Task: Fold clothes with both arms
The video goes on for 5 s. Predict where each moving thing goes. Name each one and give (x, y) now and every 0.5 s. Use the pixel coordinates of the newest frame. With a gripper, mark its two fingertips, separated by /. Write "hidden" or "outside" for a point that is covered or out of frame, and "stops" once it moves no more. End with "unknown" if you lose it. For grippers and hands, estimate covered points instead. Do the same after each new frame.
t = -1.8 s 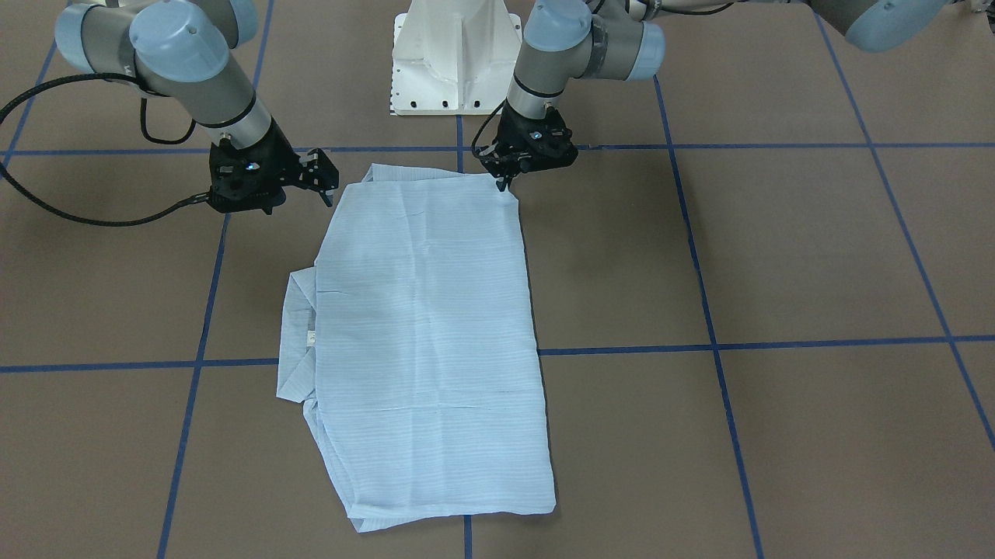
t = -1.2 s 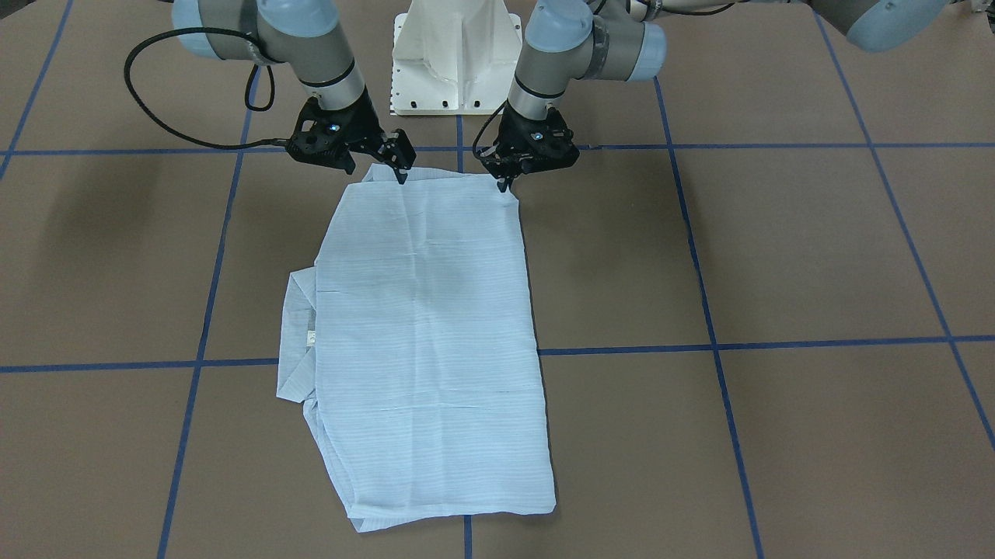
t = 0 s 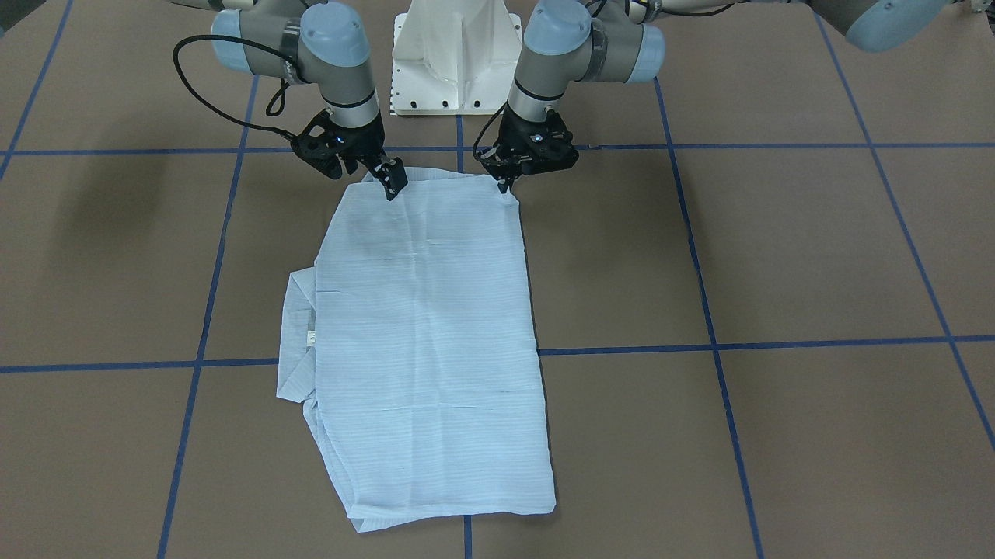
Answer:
light blue shirt: (426, 342) (426, 342) (426, 342) (426, 342) (426, 342) (426, 342) (426, 342) (426, 342) (426, 338) (428, 329) (429, 313)
robot's left gripper: (503, 191)/(502, 191) (503, 192)/(503, 192) (503, 192)/(503, 192) (504, 193)/(504, 193) (504, 193)/(504, 193) (504, 193)/(504, 193) (505, 193)/(504, 193) (505, 193)/(505, 194) (504, 191)/(503, 191) (510, 178)/(510, 178) (512, 147)/(511, 147)
robot's right gripper: (392, 197)/(355, 173) (390, 197)/(359, 177) (390, 196)/(360, 177) (388, 194)/(366, 180) (388, 194)/(367, 180) (387, 193)/(366, 180) (381, 190)/(373, 185) (379, 186)/(378, 186) (380, 181)/(380, 181) (376, 169)/(376, 169) (380, 150)/(380, 150)

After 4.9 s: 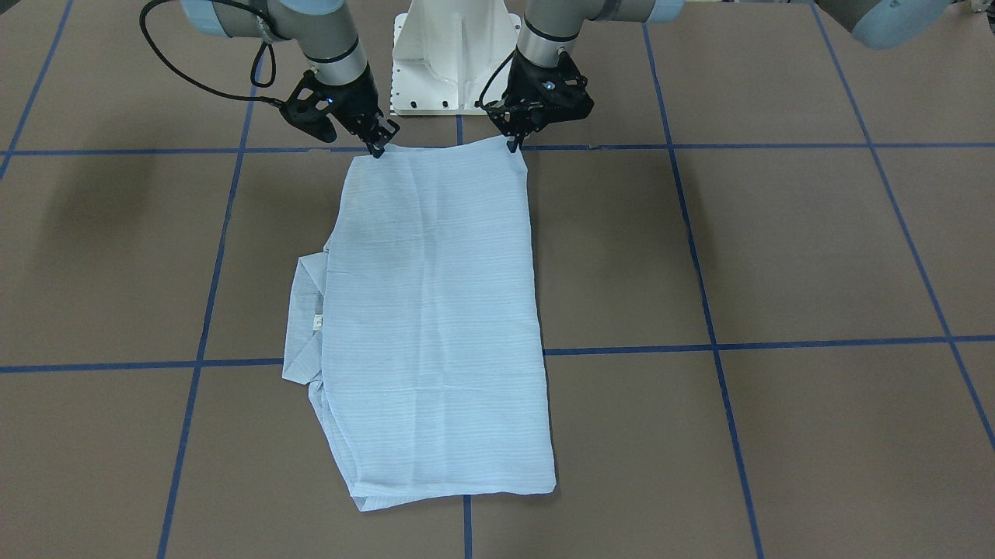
light blue shirt: (429, 321) (431, 270) (433, 234) (437, 224) (437, 232) (439, 246) (441, 259) (443, 271) (444, 275) stops
robot's left gripper: (512, 151)/(512, 151) (504, 121)/(504, 121) (510, 57)/(509, 57) (512, 54)/(511, 54) (533, 124)/(532, 125) (522, 202)/(521, 202) (521, 260)/(520, 260) (530, 306)/(530, 306) (529, 320)/(529, 320) (542, 328)/(541, 328) (575, 334)/(538, 339)
robot's right gripper: (379, 155)/(378, 155) (385, 106)/(384, 106) (390, 43)/(390, 43) (390, 57)/(390, 57) (389, 141)/(388, 141) (386, 241)/(386, 241) (377, 301)/(377, 301) (386, 327)/(386, 327) (397, 338)/(397, 338) (400, 350)/(384, 343) (414, 359)/(365, 336)

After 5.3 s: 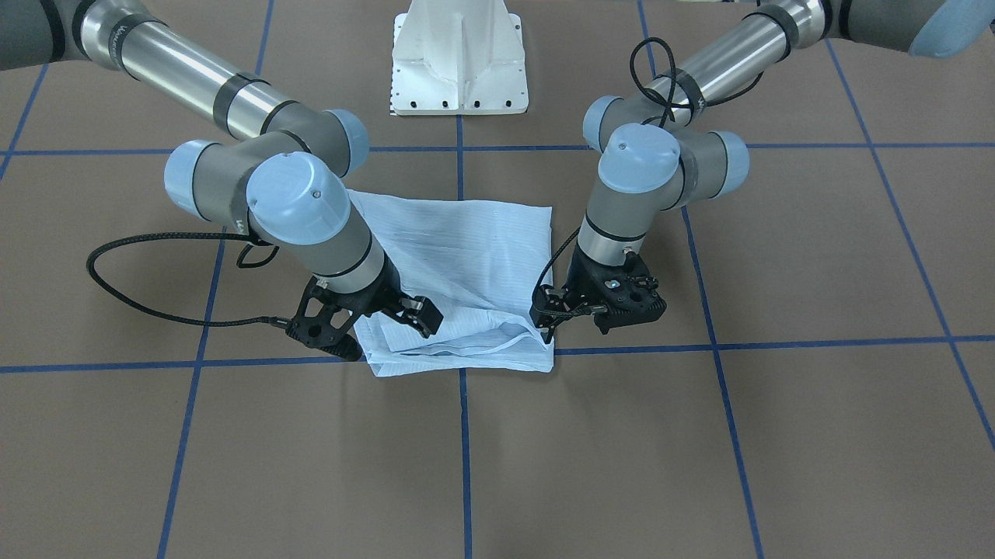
robot's left gripper: (598, 332)/(546, 340) (630, 330)/(577, 335) (634, 330)/(581, 335) (635, 330)/(582, 335) (634, 330)/(581, 335) (635, 330)/(582, 335) (635, 330)/(582, 335) (633, 329)/(580, 334) (641, 334)/(587, 339) (651, 339)/(597, 345) (658, 342)/(603, 349)
robot's right gripper: (426, 334)/(373, 315) (423, 300)/(367, 301) (413, 294)/(361, 302) (407, 295)/(373, 300) (401, 298)/(371, 303) (389, 302)/(384, 303) (375, 319)/(375, 319) (362, 336)/(360, 336) (393, 332)/(348, 338) (423, 314)/(368, 323) (453, 333)/(397, 341)

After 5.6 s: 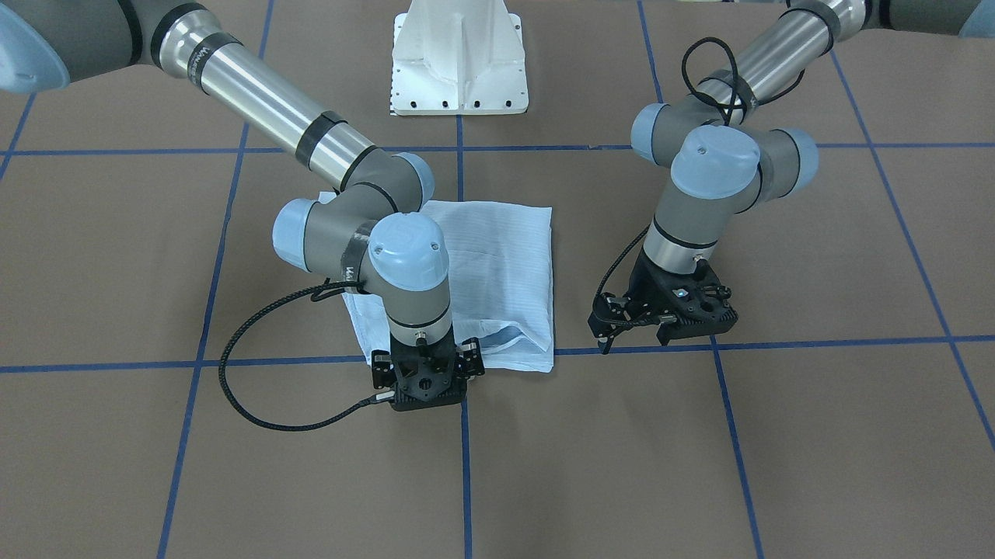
robot's left gripper: (659, 343)/(604, 350) (678, 341)/(622, 345) (830, 325)/(766, 317) outside/(974, 266) outside outside outside outside stops
robot's right gripper: (461, 390)/(403, 398) (426, 412)/(360, 421) (228, 417)/(149, 433) outside outside outside outside outside outside outside outside

